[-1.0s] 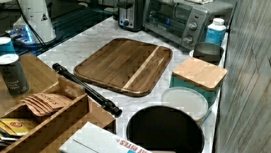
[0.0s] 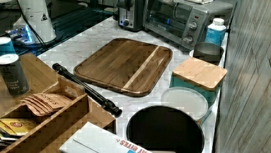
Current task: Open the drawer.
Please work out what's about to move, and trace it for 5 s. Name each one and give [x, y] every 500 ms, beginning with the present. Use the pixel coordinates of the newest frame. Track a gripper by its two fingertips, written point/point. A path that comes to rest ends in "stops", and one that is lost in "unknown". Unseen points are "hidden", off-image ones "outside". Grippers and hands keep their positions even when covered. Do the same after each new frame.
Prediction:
wooden drawer with black handle: [53, 110] [53, 110] [53, 110] [53, 110] [53, 110] [53, 110] [53, 110] [54, 109] [55, 109] [72, 99] [88, 89]
black robot gripper: outside outside [86, 63]/[117, 57] [82, 70]/[112, 66] [75, 82]/[103, 81] [76, 84]/[104, 85] [76, 86]/[104, 89] [75, 86]/[104, 90] [73, 85]/[103, 90] [91, 77]/[118, 82] [109, 69]/[133, 74]

